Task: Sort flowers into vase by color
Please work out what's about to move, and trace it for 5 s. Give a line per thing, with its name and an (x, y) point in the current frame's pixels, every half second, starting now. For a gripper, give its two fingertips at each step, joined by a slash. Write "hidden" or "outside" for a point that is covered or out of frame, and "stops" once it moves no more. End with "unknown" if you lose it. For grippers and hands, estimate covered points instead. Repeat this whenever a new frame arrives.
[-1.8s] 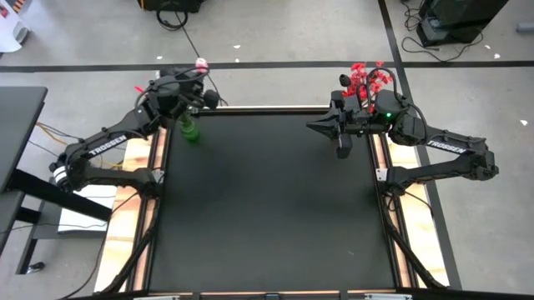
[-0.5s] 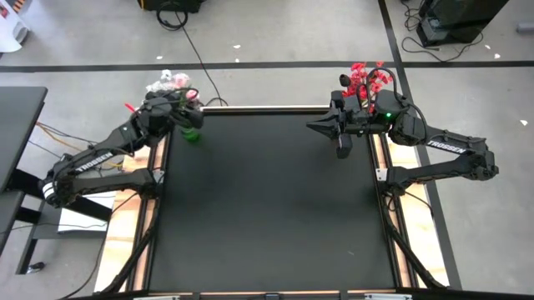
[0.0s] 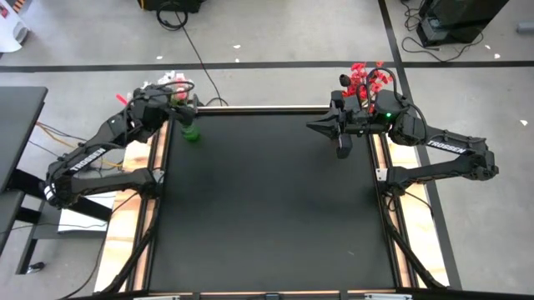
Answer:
white flower sprig: (171, 102) (171, 102) (171, 103) (170, 103) (169, 104) (169, 109) (169, 111) (169, 110) (169, 103) (171, 94) (181, 97)
left gripper: (179, 107)/(185, 115) (179, 109)/(184, 118) (179, 112)/(181, 120) (178, 109)/(180, 118) (178, 111)/(180, 118) (178, 113)/(179, 117) (178, 114)/(179, 117) (178, 112)/(179, 115) (179, 106)/(179, 109) (186, 99)/(186, 102) (197, 100)/(197, 103)

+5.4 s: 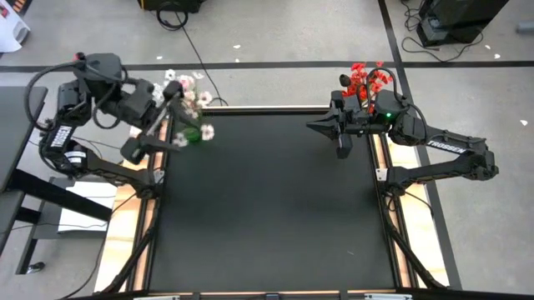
white flower sprig: (189, 112) (203, 145) (211, 129) (230, 110) (246, 120) (252, 123) (257, 123) (261, 123) (257, 136) (275, 113) (282, 104)
left gripper: (197, 125)/(196, 127) (201, 133)/(200, 135) (215, 114)/(215, 116) (252, 94)/(252, 97) (276, 90)/(276, 93) (285, 91)/(284, 95) (289, 93)/(288, 99) (293, 95)/(292, 103) (265, 76)/(266, 87) (265, 105)/(268, 119) (278, 114)/(280, 127)
right gripper: (306, 123)/(306, 126) (306, 116)/(306, 118) (294, 116)/(294, 118) (269, 131)/(269, 138) (265, 121)/(263, 139) (263, 121)/(261, 136) (261, 123)/(260, 133) (259, 126)/(259, 129) (257, 138)/(257, 140) (275, 113)/(275, 116) (282, 105)/(282, 107)

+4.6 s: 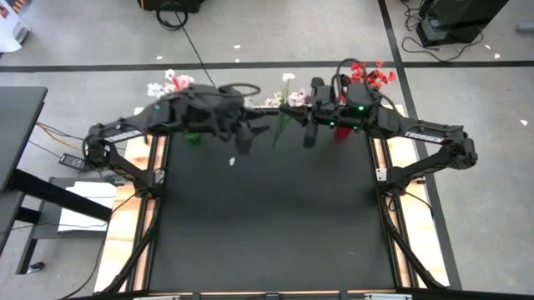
white flower sprig: (279, 107) (282, 103) (275, 97) (241, 87) (209, 87) (203, 94) (197, 101) (177, 102) (146, 101) (148, 102) (157, 100)
left gripper: (266, 113)/(270, 127) (281, 114)/(283, 127) (278, 116)/(278, 120) (243, 106)/(244, 109) (208, 105)/(210, 108) (206, 112)/(208, 114) (204, 118)/(205, 121) (186, 117)/(188, 119) (159, 111)/(161, 112) (159, 111)/(162, 112) (168, 107)/(170, 108)
right gripper: (279, 107)/(279, 109) (282, 104)/(282, 107) (286, 101)/(285, 107) (302, 94)/(300, 103) (319, 90)/(315, 98) (318, 92)/(315, 101) (317, 95)/(315, 104) (319, 92)/(316, 100) (321, 85)/(318, 92) (322, 80)/(319, 88) (322, 80)/(319, 88)

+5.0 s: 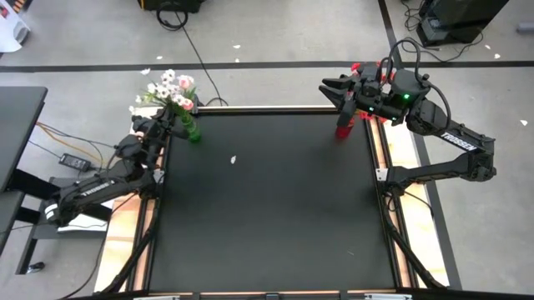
white flower sprig: (157, 100) (164, 100) (171, 101) stops
left gripper: (168, 107)/(170, 108) (166, 111)/(173, 115) (164, 114)/(176, 121) (181, 128)/(187, 140) (214, 140)/(214, 145) (214, 148)/(214, 152) (207, 156)/(207, 159) (200, 164)/(200, 165) (198, 166)/(198, 167) (198, 167)/(198, 168) (204, 168)/(204, 170)
right gripper: (322, 80)/(319, 88) (328, 86)/(324, 93) (333, 92)/(330, 99) (333, 120)/(331, 127) (340, 131)/(340, 135) (341, 141)/(341, 144) (340, 150)/(340, 153) (340, 160)/(340, 162) (338, 164)/(338, 166) (335, 167)/(335, 169) (334, 169)/(334, 170)

